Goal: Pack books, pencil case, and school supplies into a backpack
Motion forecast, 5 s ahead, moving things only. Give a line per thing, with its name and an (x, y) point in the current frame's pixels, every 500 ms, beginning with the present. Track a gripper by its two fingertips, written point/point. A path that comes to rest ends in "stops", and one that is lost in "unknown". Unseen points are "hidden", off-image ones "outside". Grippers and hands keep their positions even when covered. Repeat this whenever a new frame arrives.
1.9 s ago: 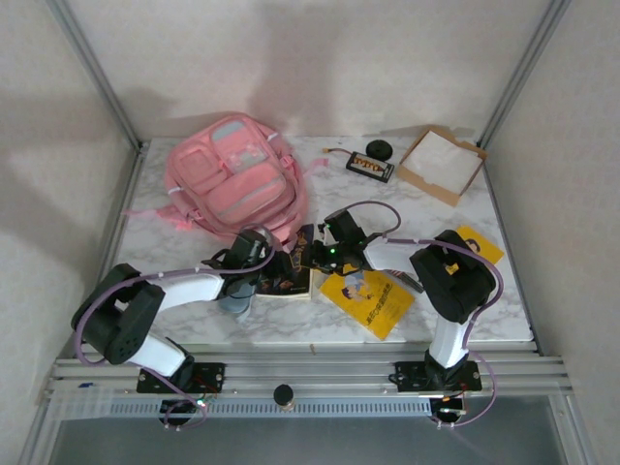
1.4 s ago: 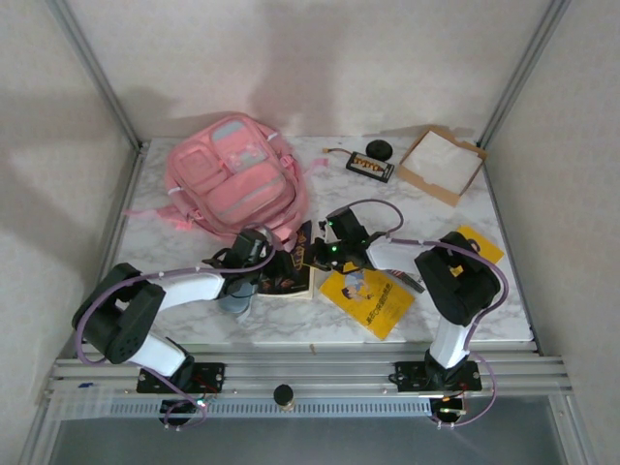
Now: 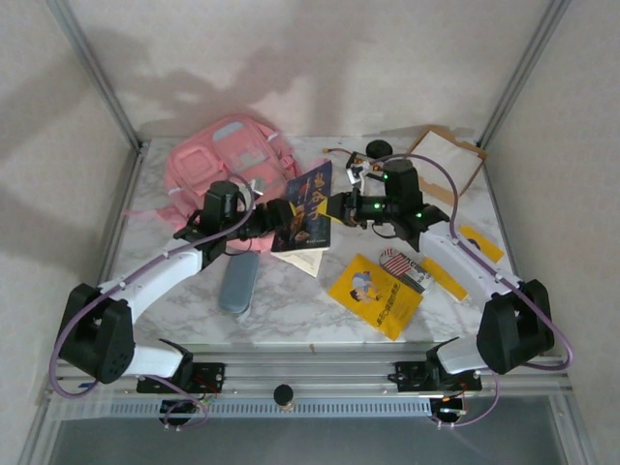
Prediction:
dark blue book: (303, 210) (306, 206) (306, 204) (306, 188) (310, 162) (315, 161) (328, 166) (360, 179) (365, 187) (366, 191) (362, 192)
robot's left gripper: (291, 219)/(301, 213) (292, 216)/(297, 212) (297, 221)/(299, 218) (301, 201)/(302, 199) (313, 175)/(313, 173) (319, 183)/(319, 180) (314, 183)/(323, 174) (277, 188)/(302, 192) (265, 197)/(287, 207) (265, 196)/(278, 204) (273, 189)/(274, 189)
robot's right gripper: (319, 208)/(320, 209) (325, 204)/(326, 205) (326, 212)/(327, 213) (345, 191)/(355, 201) (340, 191)/(341, 208) (339, 176)/(337, 186) (345, 179)/(345, 181) (377, 194)/(378, 196) (381, 203)/(383, 205) stops

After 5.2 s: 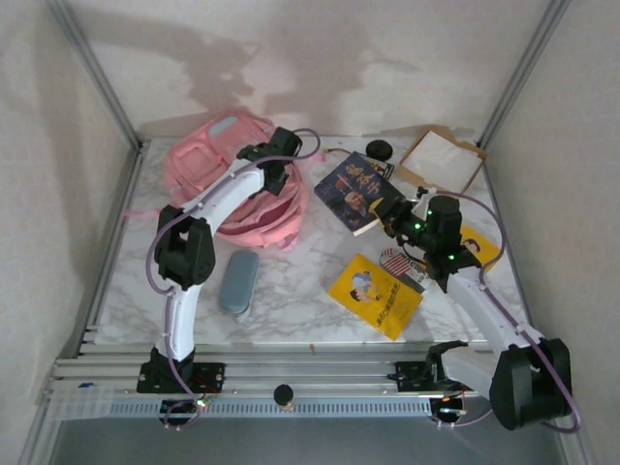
dark blue book: (358, 193) (315, 196) (282, 183) hidden hidden hidden hidden hidden hidden hidden hidden
pink backpack: (236, 179) (239, 180) (241, 179) (243, 179) (244, 179) (245, 179) stops
robot's left gripper: (271, 176)/(271, 177) (259, 139)/(260, 139) (263, 140)/(263, 141) (271, 143)/(271, 143) (272, 142)/(272, 142) (267, 138)/(268, 138) (264, 136)/(264, 136) (265, 136)/(266, 136) (264, 137)/(264, 138) (255, 157)/(273, 158) (292, 232)/(314, 231)
robot's right gripper: (373, 204)/(374, 207) (331, 204)/(332, 207) (289, 185)/(289, 187) (266, 181)/(267, 184) (254, 174)/(256, 176) (248, 172)/(260, 185) (251, 174)/(265, 187) (243, 170)/(265, 182) (261, 181)/(286, 191) (324, 187)/(349, 198) (383, 223)/(413, 240)

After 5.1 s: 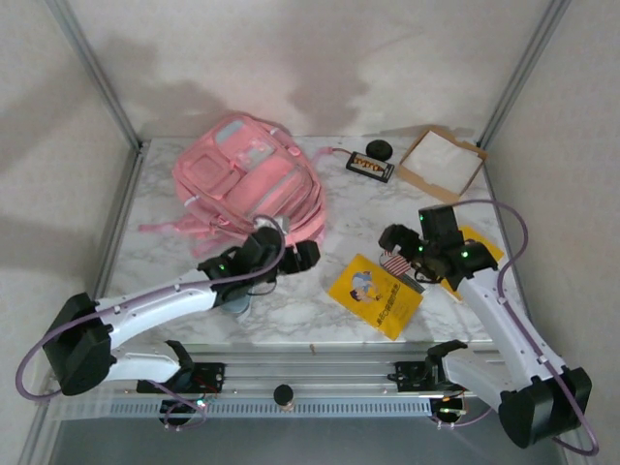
yellow book: (375, 296) (375, 296) (369, 295) (347, 285) (333, 278) stops
robot's left gripper: (301, 254)/(323, 252) (322, 301)/(344, 290) (325, 309)/(346, 292) (312, 302)/(332, 283) (312, 300)/(332, 281) (312, 296)/(331, 277) stops
robot's right gripper: (388, 240)/(418, 257) (394, 289)/(423, 309) (382, 292)/(410, 312) (341, 288)/(370, 302) (346, 260)/(374, 271) (345, 254)/(372, 260) (338, 269)/(361, 273) (336, 284)/(355, 288) (335, 285)/(357, 287) (336, 282)/(353, 284) (335, 278)/(347, 281)

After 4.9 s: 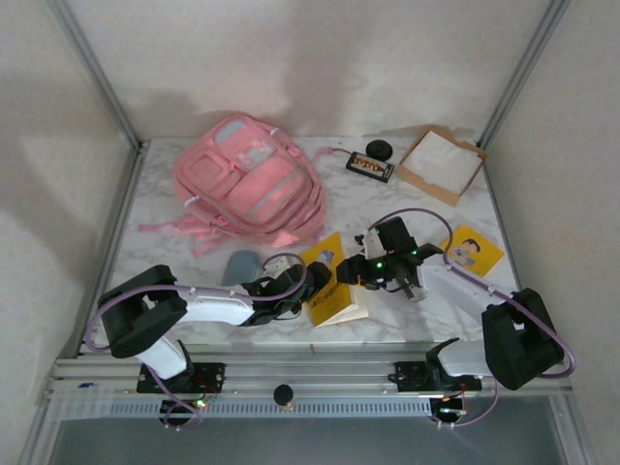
yellow book: (328, 280) (329, 281) (327, 273) (323, 258) (316, 241) (317, 233) (318, 211) (319, 189) (322, 187) (340, 183) (369, 198)
robot's left gripper: (314, 294)/(334, 276) (314, 295)/(334, 277) (314, 294)/(335, 277) (298, 263)/(313, 246) (309, 242)/(316, 235) (315, 234)/(316, 233) (319, 217)/(319, 215) (317, 188)/(317, 186) (324, 192)/(325, 190) (321, 193)/(331, 183) (288, 188)/(312, 193)
robot's right gripper: (335, 279)/(347, 281) (338, 280)/(346, 282) (342, 280)/(345, 280) (335, 258)/(337, 259) (331, 243)/(332, 244) (334, 236)/(339, 238) (359, 210)/(376, 220) (351, 205)/(356, 222) (360, 184)/(360, 191) (370, 182)/(370, 184) (403, 196)/(404, 198)

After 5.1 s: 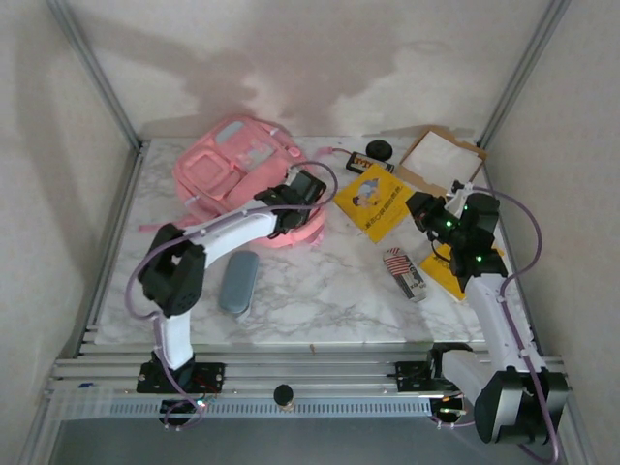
yellow book: (375, 202) (375, 203) (375, 204) (366, 205) (351, 205) (336, 206) (305, 199) (275, 180) (257, 176) stops
robot's left gripper: (285, 198)/(308, 206) (284, 193)/(297, 203) (286, 193)/(300, 205) (287, 195)/(297, 203) (294, 196)/(294, 196) (284, 150)/(284, 150) (278, 139)/(278, 139) stops
robot's right gripper: (406, 196)/(407, 198) (406, 198)/(407, 200) (406, 198)/(407, 200) (405, 198)/(406, 200) (405, 199)/(406, 201) (376, 197)/(377, 199) (330, 189)/(330, 191) (297, 171)/(298, 173) (275, 162)/(279, 171) (283, 183)/(288, 190) (276, 196)/(276, 196)

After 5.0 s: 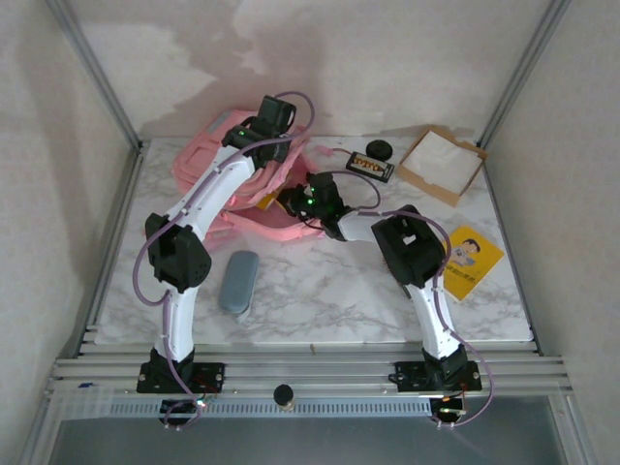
yellow book: (462, 263) (462, 263) (462, 263) (462, 263) (462, 263) (462, 263) (460, 257) (441, 232) (437, 230) (422, 220) (414, 215)
robot's left gripper: (279, 138)/(279, 138) (280, 138)/(280, 138) (280, 138)/(280, 138) (283, 155)/(285, 156) (298, 205)/(316, 208) (343, 218)/(364, 222) (350, 223)/(371, 225) (363, 213)/(385, 213) (401, 222)/(422, 220) (400, 229)/(421, 227) (389, 224)/(410, 221)
robot's right gripper: (276, 196)/(276, 196) (264, 196)/(264, 196) (256, 187)/(256, 188) (325, 172)/(331, 177) (434, 186)/(447, 200) (469, 245)/(482, 274) (467, 245)/(481, 274) (446, 221)/(466, 244) (449, 228)/(467, 251) (428, 219)/(445, 236) (414, 212)/(427, 226)

